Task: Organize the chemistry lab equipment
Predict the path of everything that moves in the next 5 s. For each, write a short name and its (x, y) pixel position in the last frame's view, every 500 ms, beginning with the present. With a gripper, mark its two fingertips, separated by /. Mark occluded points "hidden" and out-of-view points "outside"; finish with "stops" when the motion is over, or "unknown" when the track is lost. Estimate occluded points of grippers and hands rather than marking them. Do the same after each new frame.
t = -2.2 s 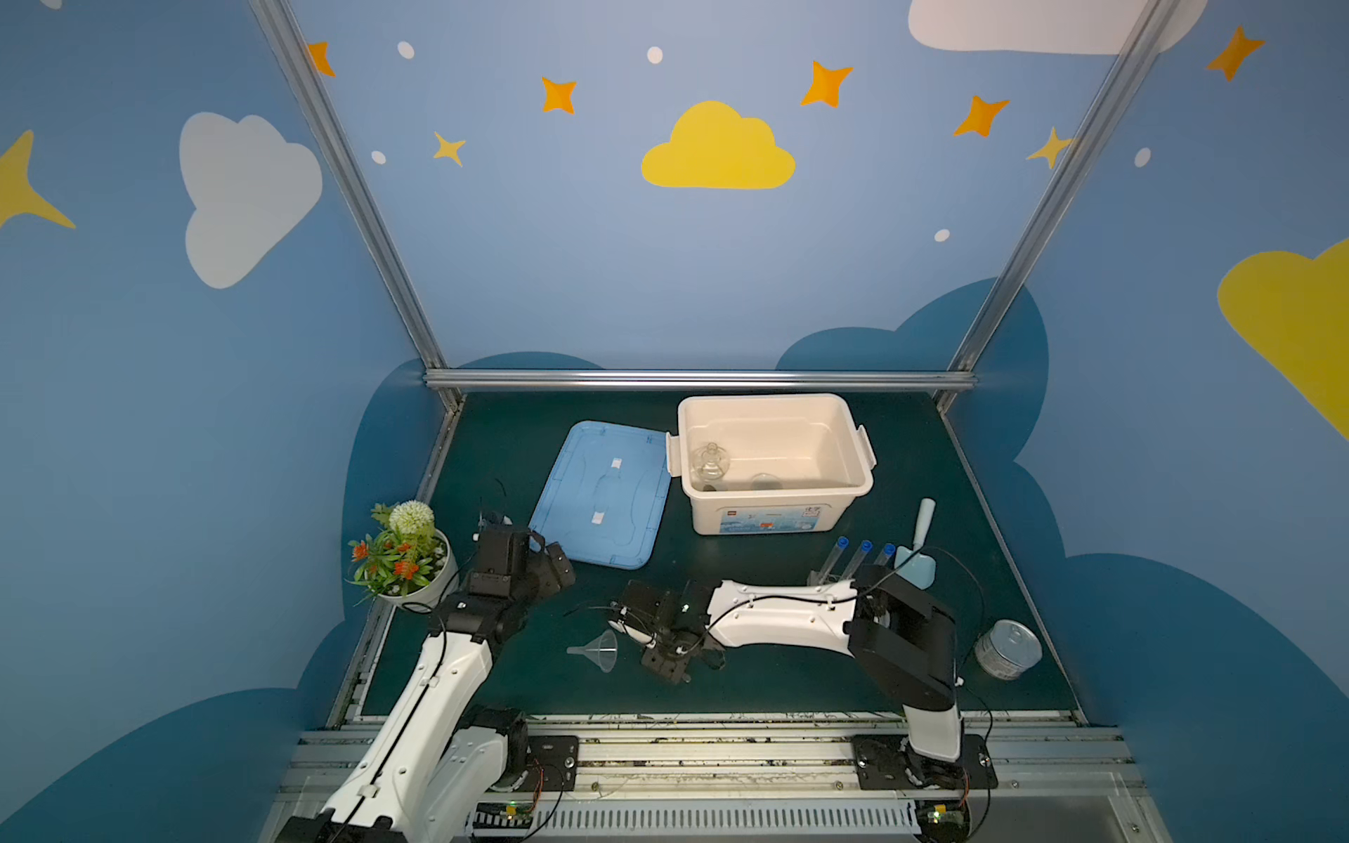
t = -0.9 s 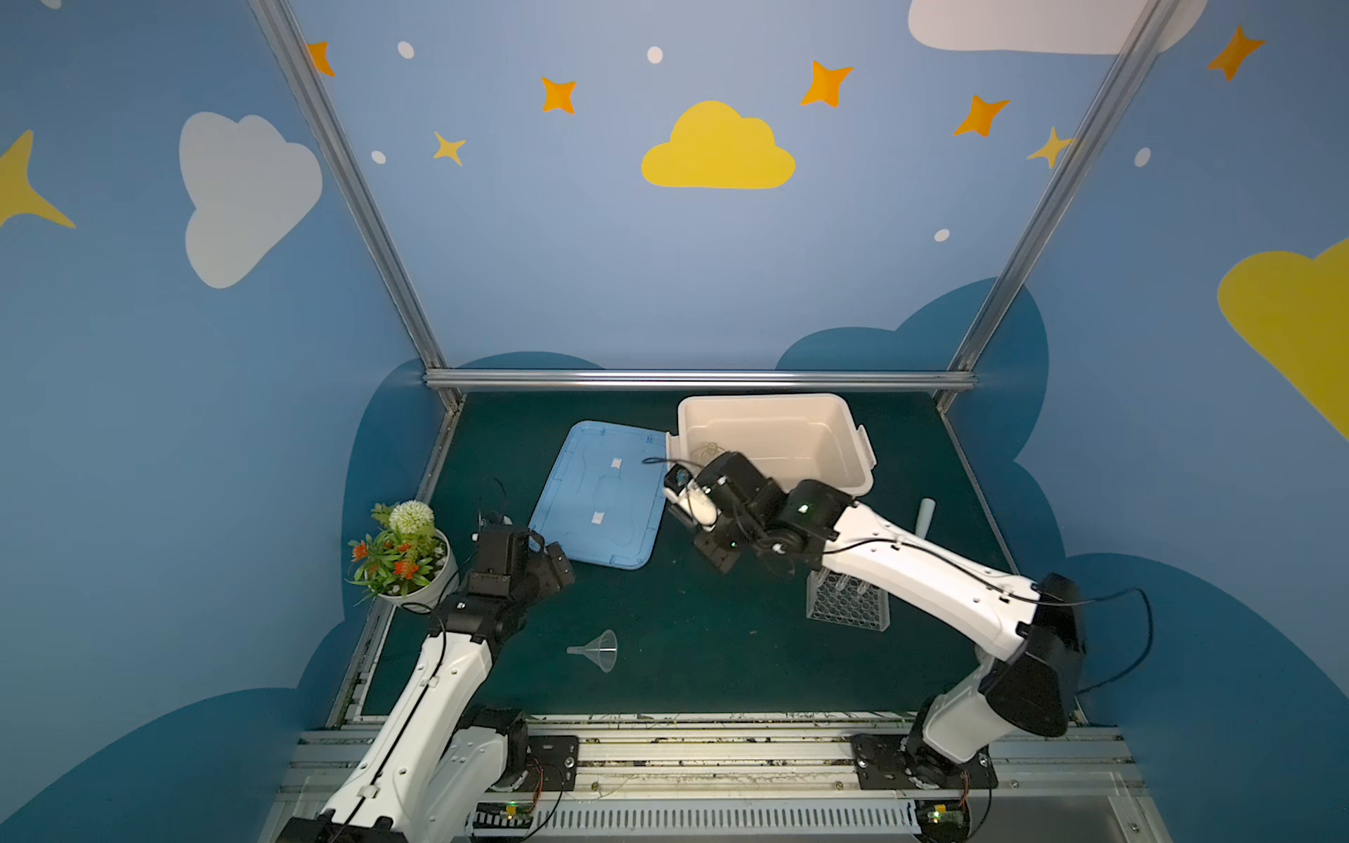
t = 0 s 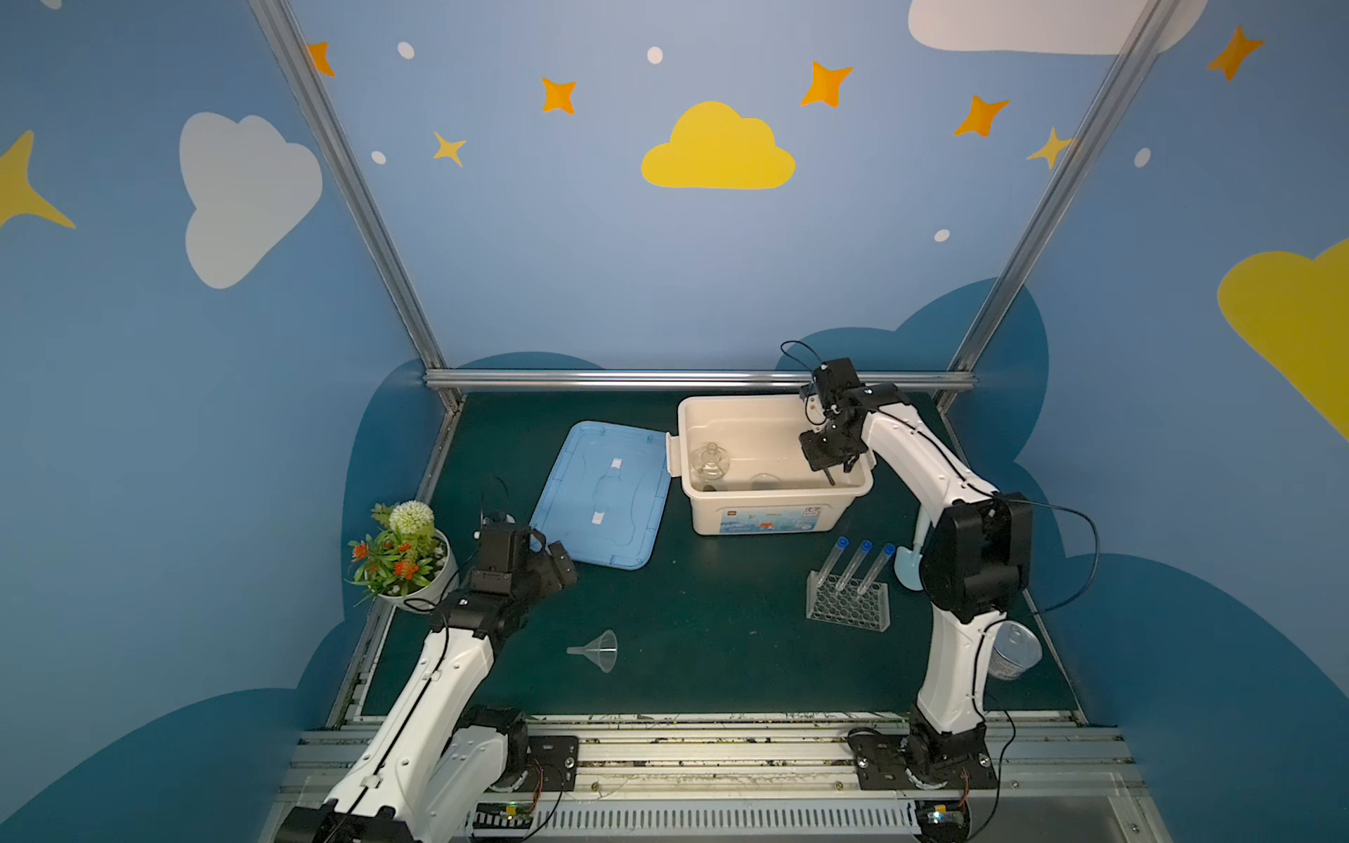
robot's right gripper: (818, 458)/(820, 458) (811, 472)/(812, 471) (815, 486)/(816, 486) (809, 499)/(810, 499) (803, 500)/(814, 498) (803, 474)/(830, 470) (783, 472)/(820, 469) (717, 556)/(745, 554) (657, 642)/(677, 636) (619, 659)/(636, 652) (594, 662)/(611, 656)

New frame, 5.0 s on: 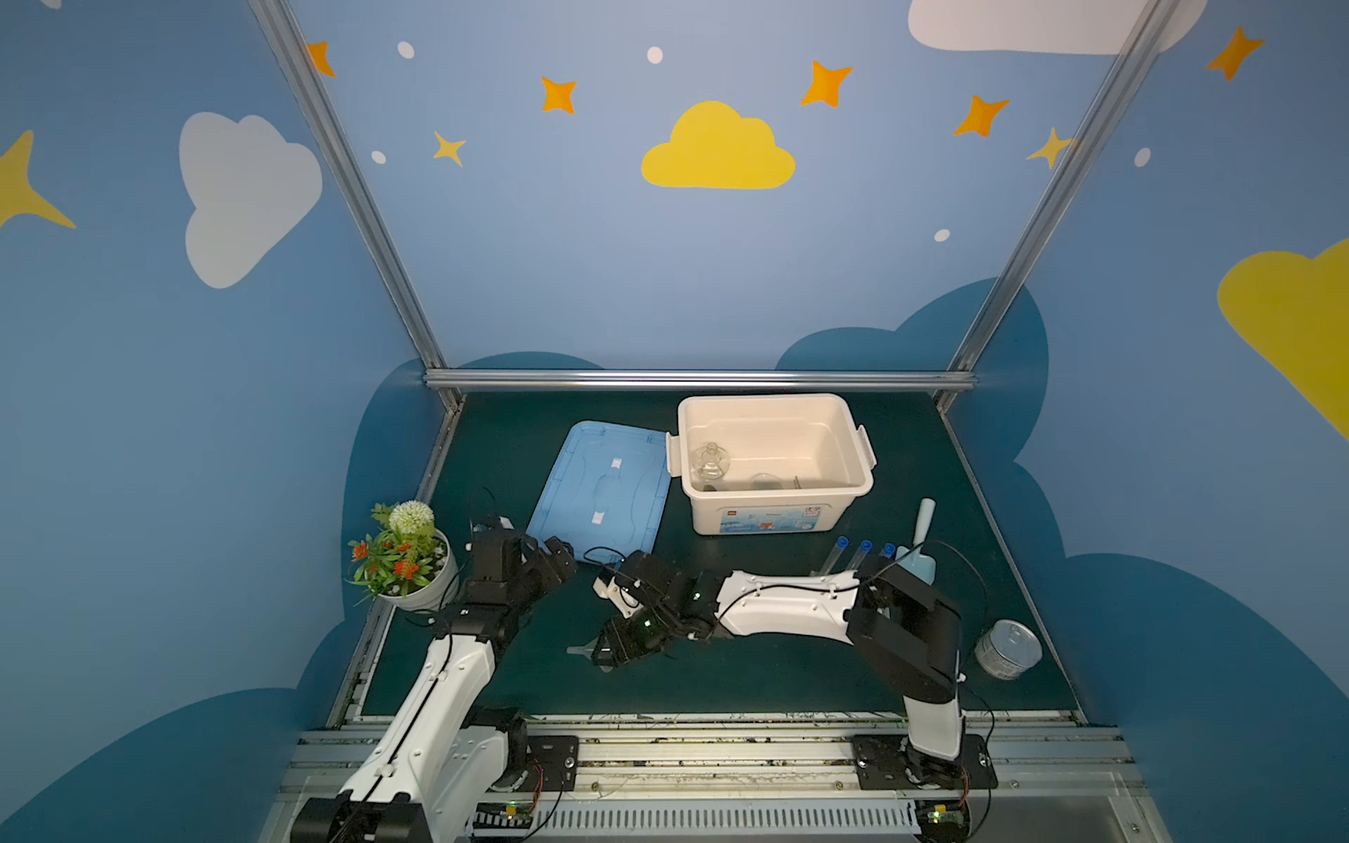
clear plastic funnel: (597, 651) (599, 649) (603, 646) (618, 631) (682, 556) (773, 463) (790, 436) (788, 458) (787, 471) stops
robot's left gripper: (525, 578)/(567, 549) (525, 576)/(567, 548) (524, 576)/(566, 548) (522, 577)/(565, 549) (529, 577)/(574, 553) (540, 582)/(589, 564) stops
robot's right gripper: (594, 662)/(611, 656) (593, 660)/(607, 655) (596, 655)/(600, 654) (619, 646)/(620, 646) (682, 555)/(682, 555) (780, 453)/(781, 453) (792, 439)/(793, 439) (792, 463)/(793, 463) (792, 477)/(792, 477) stops

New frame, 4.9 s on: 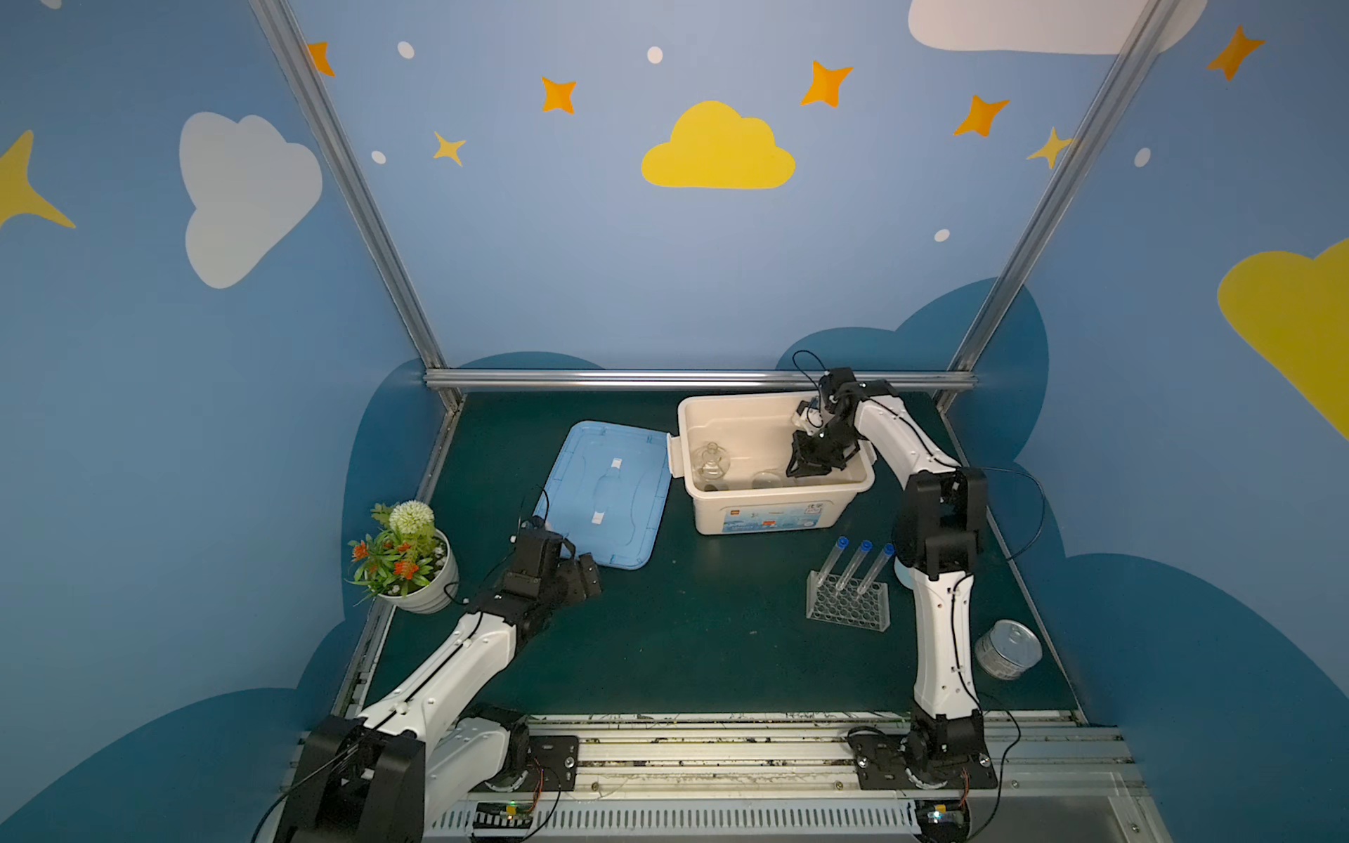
blue plastic lid: (603, 493) (603, 493) (603, 493) (603, 493) (603, 493) (603, 493) (598, 491) (579, 482) (587, 487) (591, 487) (590, 464)
robot's left gripper: (545, 584)/(593, 569) (545, 584)/(593, 569) (539, 584)/(588, 567) (524, 566)/(574, 547) (510, 532)/(556, 515) (521, 526)/(550, 518) (525, 532)/(537, 529) (532, 548)/(532, 548) (521, 552)/(547, 544) (534, 540)/(542, 538) (540, 521)/(540, 521)
robot's right gripper: (789, 473)/(795, 474) (782, 471)/(802, 475) (785, 446)/(815, 453) (794, 459)/(825, 465) (803, 471)/(834, 474) (817, 470)/(848, 475) (822, 472)/(853, 478) (825, 473)/(856, 479) (826, 473)/(857, 479) (826, 472)/(857, 480) (804, 461)/(827, 470)

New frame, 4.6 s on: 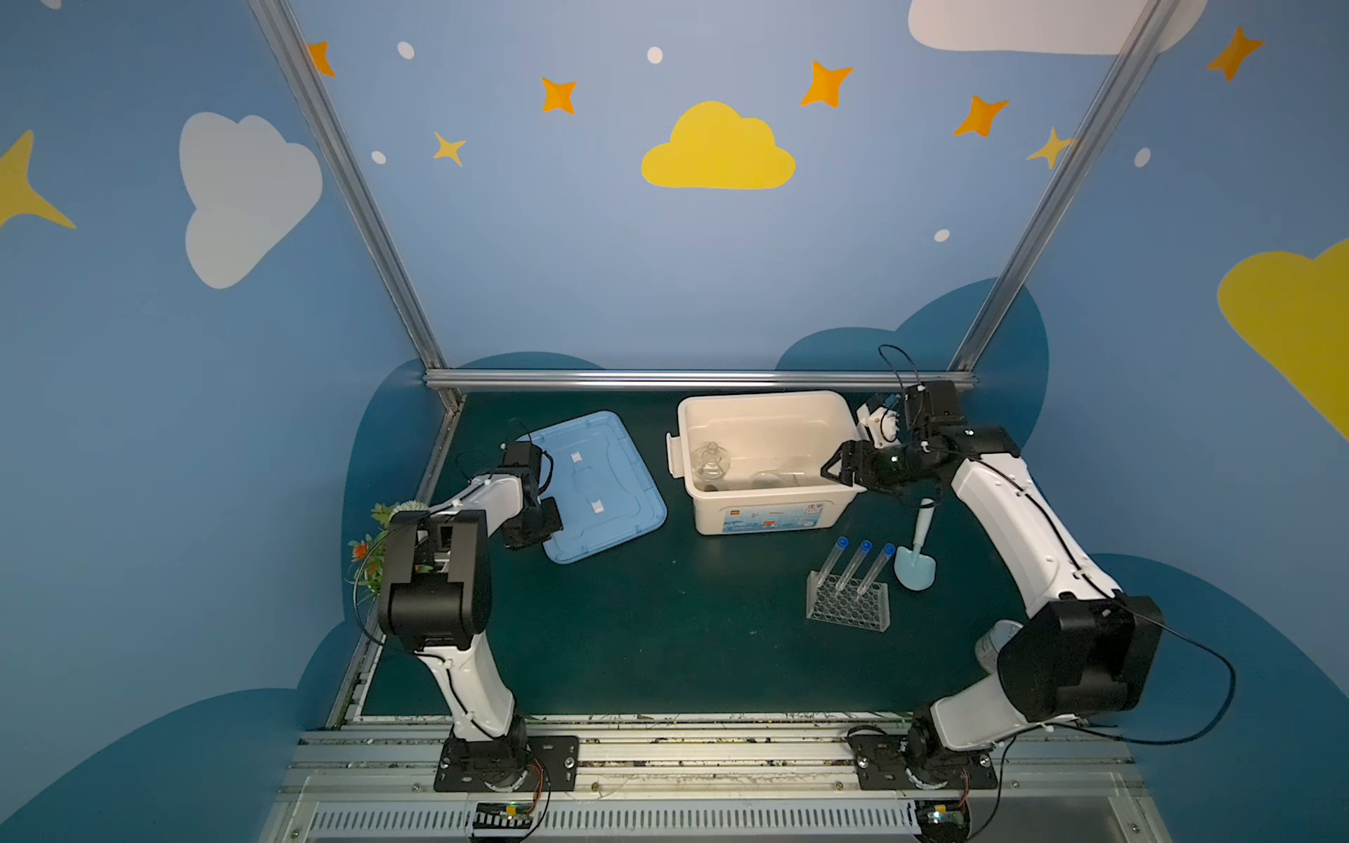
blue plastic lid: (592, 487) (590, 458) (587, 429) (595, 417) (641, 413) (658, 417) (687, 415) (724, 405) (790, 377) (807, 350) (774, 363)
robot's left gripper: (540, 539)/(541, 538) (537, 510)/(537, 510) (526, 477)/(526, 477) (523, 470)/(524, 470) (560, 461)/(561, 461) (580, 457)/(580, 457) (606, 453)/(606, 453) (619, 454)/(631, 451) (601, 454)/(645, 445) (611, 458)/(653, 450) (618, 458)/(659, 450)
robot's right gripper: (824, 472)/(854, 479) (796, 459)/(818, 467) (759, 458)/(778, 467) (741, 448)/(757, 457) (724, 440)/(737, 449) (720, 432)/(730, 442) (719, 431)/(724, 438) (742, 433)/(745, 437) (820, 389)/(828, 388) (835, 398)/(845, 390) (802, 377)/(809, 368)

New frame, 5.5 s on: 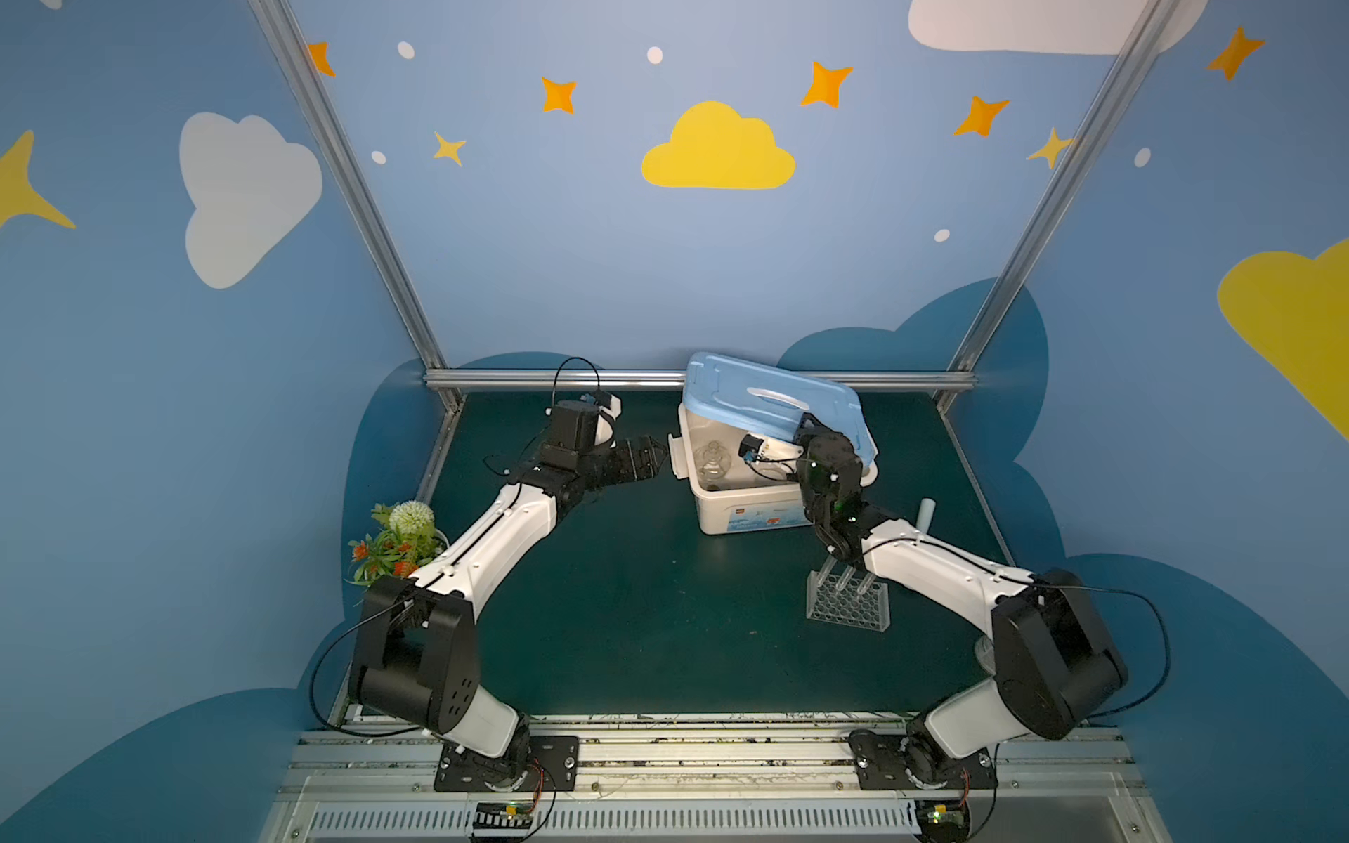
blue plastic lid: (780, 411) (782, 418) (781, 424) (774, 424) (769, 426) (768, 427) (769, 427) (771, 427) (774, 432) stops
robot's left gripper: (622, 458)/(662, 450) (622, 465)/(661, 456) (622, 465)/(661, 455) (628, 444)/(656, 427) (662, 435)/(676, 415) (680, 428)/(690, 413) (687, 422)/(692, 413) (690, 435)/(692, 429) (693, 444)/(696, 438) (696, 452)/(699, 445) (697, 459)/(701, 452)
robot's right gripper: (806, 423)/(809, 415) (811, 437)/(814, 429) (808, 442)/(811, 434) (801, 440)/(803, 432) (798, 443)/(799, 435) (796, 446)/(797, 439) (794, 453)/(796, 441) (794, 474)/(798, 448) (800, 486)/(809, 454) (811, 490)/(820, 457) (819, 492)/(830, 459)

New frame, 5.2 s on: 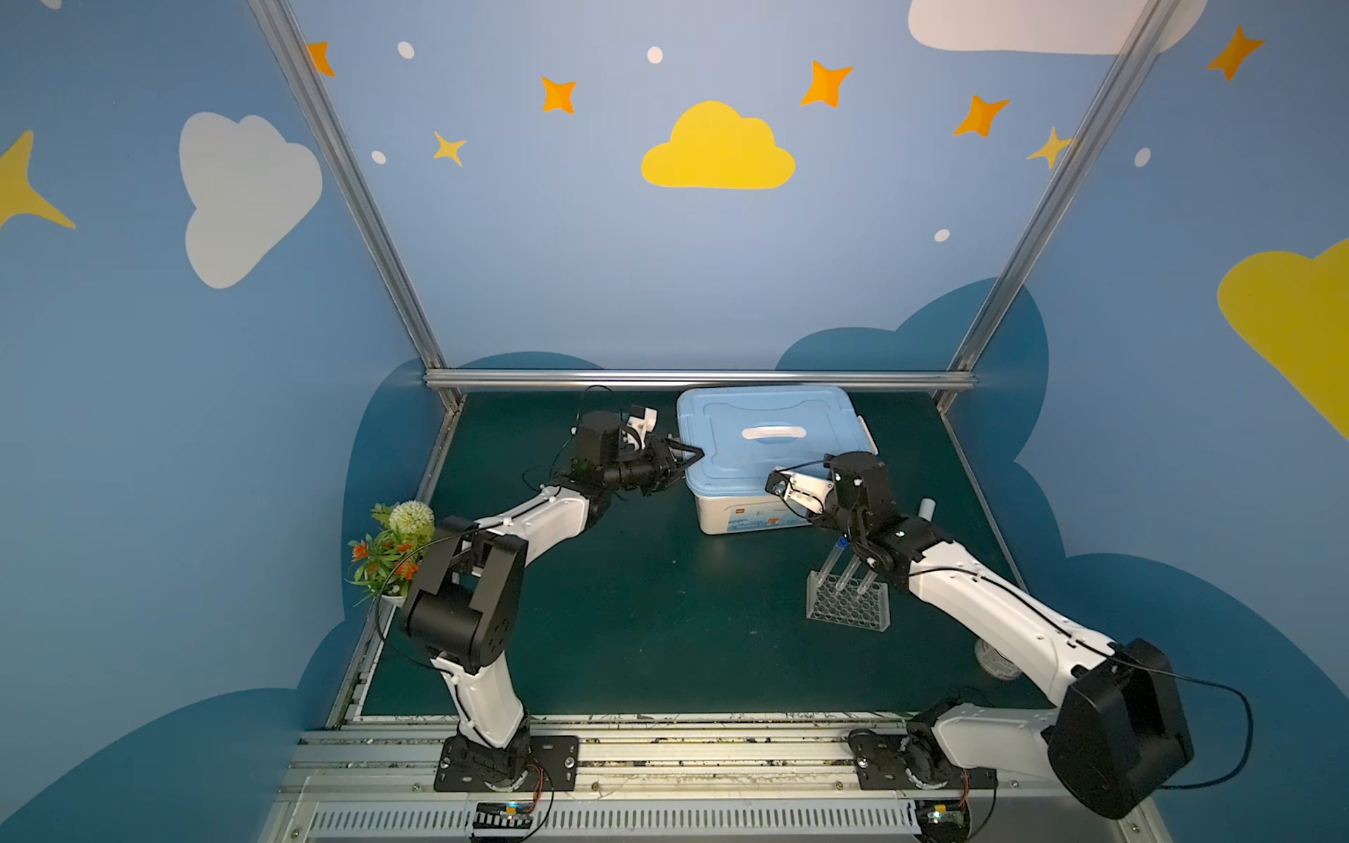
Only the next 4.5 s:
robot's left gripper: (695, 460)/(700, 452) (693, 461)/(700, 453) (693, 466)/(700, 458) (695, 467)/(706, 458) (690, 467)/(705, 456) (670, 481)/(696, 464) (672, 478)/(699, 463) (680, 453)/(708, 441) (677, 458)/(706, 446) (655, 459)/(688, 446)
robot's right gripper: (820, 490)/(832, 457) (823, 493)/(835, 460) (827, 503)/(839, 469) (836, 495)/(850, 462) (836, 495)/(850, 462) (839, 491)/(852, 460) (844, 490)/(858, 458) (844, 496)/(861, 464) (846, 482)/(872, 454) (882, 429)/(923, 420)

